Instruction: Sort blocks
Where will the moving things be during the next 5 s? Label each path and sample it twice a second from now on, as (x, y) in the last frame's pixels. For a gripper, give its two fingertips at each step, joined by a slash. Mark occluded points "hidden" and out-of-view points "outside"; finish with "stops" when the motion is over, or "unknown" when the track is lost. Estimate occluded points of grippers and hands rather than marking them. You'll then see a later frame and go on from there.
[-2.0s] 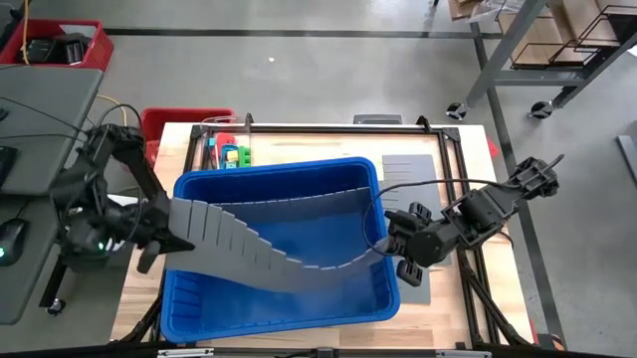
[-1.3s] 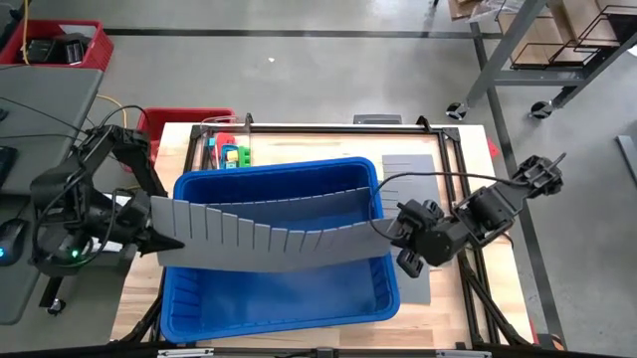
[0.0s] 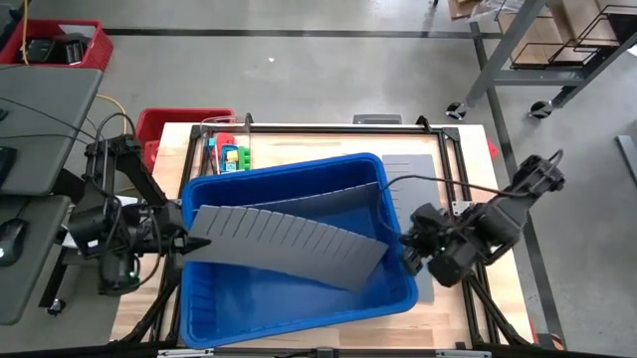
blue plastic bin: (295, 250) (299, 250) (303, 251) (308, 251) (313, 245) (318, 240) stops
long gray slotted divider: (287, 245) (291, 242) (295, 240) (299, 236) (300, 230) (300, 224) (281, 198) (268, 176) (270, 169) (268, 121) (261, 86)
long gray slotted divider: (289, 208) (292, 208) (296, 209) (300, 208) (306, 204) (311, 201) stops
robot's left gripper: (212, 240)/(212, 240) (218, 216)/(218, 216) (224, 226)/(224, 226) (224, 228)/(224, 228) (222, 225)/(222, 225) (220, 221)/(220, 221) (211, 184)/(211, 184) (210, 189)/(210, 189) (196, 159)/(196, 159) (157, 106)/(157, 106) (123, 64)/(123, 64)
robot's right gripper: (398, 239)/(398, 239) (409, 243)/(409, 243) (364, 184)/(364, 184) (370, 163)/(370, 163) (388, 164)/(388, 164) (384, 157)/(384, 157) (398, 178)/(399, 176) (386, 207)/(393, 196) (384, 228)/(390, 216) (376, 215)/(384, 206) (399, 182)/(401, 172)

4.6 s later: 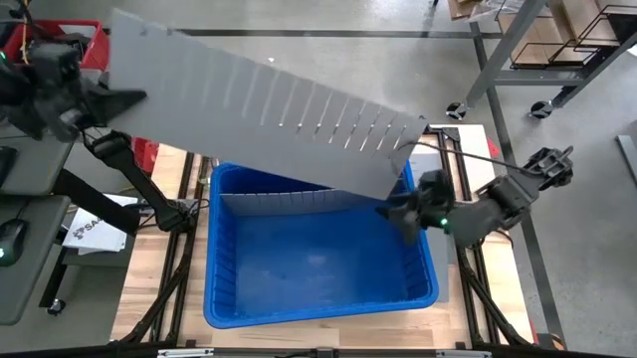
long gray slotted divider: (267, 109) (261, 85) (261, 78) (262, 75) (266, 81) (277, 104) (291, 161) (299, 217) (305, 226) (312, 236) (316, 248)
robot's left gripper: (146, 93)/(146, 93) (122, 62)/(122, 62) (121, 62)/(121, 62) (119, 60)/(119, 60) (128, 66)/(128, 66) (151, 101)/(151, 101) (182, 180)/(181, 181) (201, 242)/(201, 242) (194, 254)/(193, 254) (202, 254)/(202, 255) (209, 252)/(209, 252)
robot's right gripper: (376, 207)/(383, 198) (410, 172)/(412, 163) (419, 136)/(421, 124) (416, 127)/(417, 115) (413, 138)/(410, 127) (416, 138)/(416, 138) (424, 165)/(424, 165) (410, 236)/(410, 236) (416, 259)/(416, 259) (426, 261)/(426, 261) (432, 261)/(432, 261)

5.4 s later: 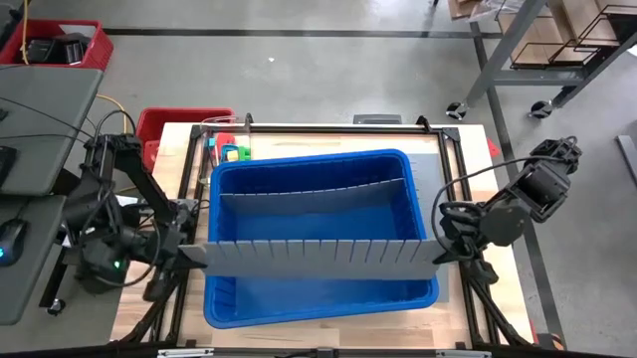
long gray slotted divider: (318, 259) (346, 280) (345, 276) (344, 275) (344, 275) (344, 273) (335, 265) (323, 256) (323, 256) (320, 257) (315, 262)
robot's left gripper: (201, 269)/(201, 270) (188, 274)/(188, 275) (207, 268)/(207, 269) (243, 264)/(239, 281) (254, 286)/(254, 304) (253, 285)/(254, 298) (237, 257)/(237, 258) (222, 260)/(222, 261) (215, 265)/(215, 265) (211, 268)/(211, 268) (211, 268)/(211, 268)
robot's right gripper: (439, 266)/(439, 266) (447, 262)/(447, 262) (435, 254)/(435, 254) (432, 251)/(432, 251) (432, 251)/(432, 251) (432, 251)/(432, 251) (432, 249)/(432, 249) (428, 248)/(428, 248) (427, 248)/(427, 248) (424, 254)/(424, 254) (421, 258)/(421, 258)

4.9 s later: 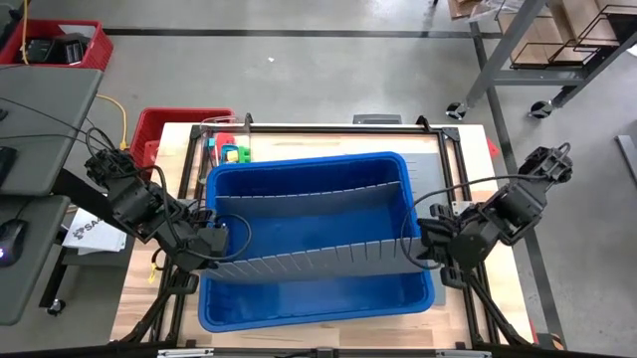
long gray slotted divider: (316, 262) (313, 261) (311, 256) (308, 251) (306, 250) (304, 253) (304, 258) (304, 266) (304, 264) (308, 256) (307, 259)
robot's right gripper: (421, 259)/(421, 259) (418, 260)/(418, 260) (409, 248)/(409, 248) (406, 248)/(406, 248) (402, 253)/(402, 253) (400, 255)/(400, 255) (407, 259)/(407, 259) (407, 265)/(407, 265) (406, 268)/(406, 268) stops

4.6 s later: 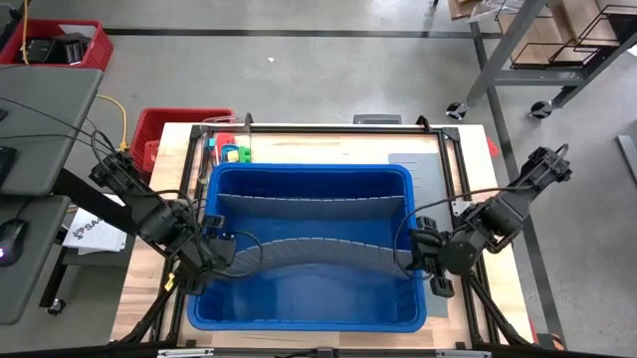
blue plastic bin: (309, 247) (309, 247) (307, 247) (307, 247) (307, 247) (306, 247) (305, 248) (300, 254) (295, 256) (291, 258) (290, 259)
long gray slotted divider: (309, 255) (307, 261) (304, 264) (304, 265) (303, 265) (302, 267) (300, 267) (295, 274) (289, 287) (284, 300) (283, 302)
long gray slotted divider: (310, 207) (309, 207) (308, 207) (308, 207) (308, 207) (308, 208) (308, 209) (308, 214) (305, 216) stops
robot's left gripper: (216, 265)/(216, 265) (216, 265)/(216, 265) (215, 262)/(215, 262) (215, 262)/(215, 262) (215, 261)/(215, 262) (215, 262)/(215, 262) (220, 263)/(220, 263) (217, 269)/(217, 269) (200, 272)/(200, 272) (205, 273)/(205, 273) (216, 256)/(210, 269)
robot's right gripper: (406, 269)/(406, 269) (408, 275)/(408, 275) (409, 278)/(408, 276) (428, 284)/(426, 272) (378, 258)/(378, 258) (362, 270)/(362, 270) (356, 267)/(356, 267) (356, 270)/(356, 270) (358, 269)/(358, 269) (357, 269)/(357, 269) (364, 252)/(367, 241)

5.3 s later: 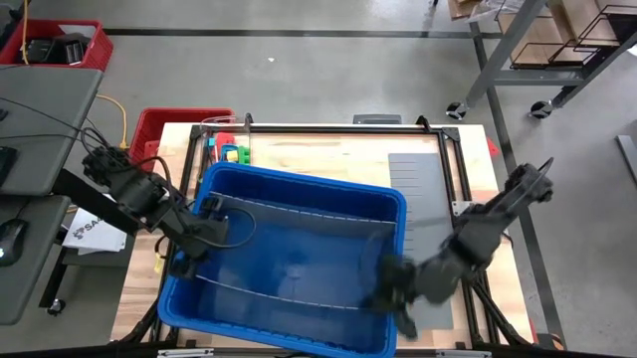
blue plastic bin: (290, 259) (290, 259) (278, 250) (286, 238) stops
long gray slotted divider: (283, 302) (283, 302) (278, 297) (290, 279) (294, 275) stops
long gray slotted divider: (301, 218) (301, 218) (280, 210) (277, 197) stops
robot's left gripper: (222, 245)/(218, 256) (233, 226)/(233, 226) (222, 207)/(222, 207) (233, 201)/(233, 201) (243, 202)/(243, 202) (257, 219)/(257, 219) (269, 234)/(269, 234) (274, 225)/(274, 225) (275, 218)/(275, 218) (281, 210)/(281, 210) (285, 214)/(285, 214)
robot's right gripper: (362, 312)/(361, 311) outside (375, 334)/(375, 334) (392, 253)/(392, 253) (391, 263)/(391, 263) (395, 299)/(395, 299) (387, 295)/(387, 295) (380, 268)/(380, 268) (418, 272)/(418, 272) (451, 307)/(451, 307) (439, 289)/(439, 289)

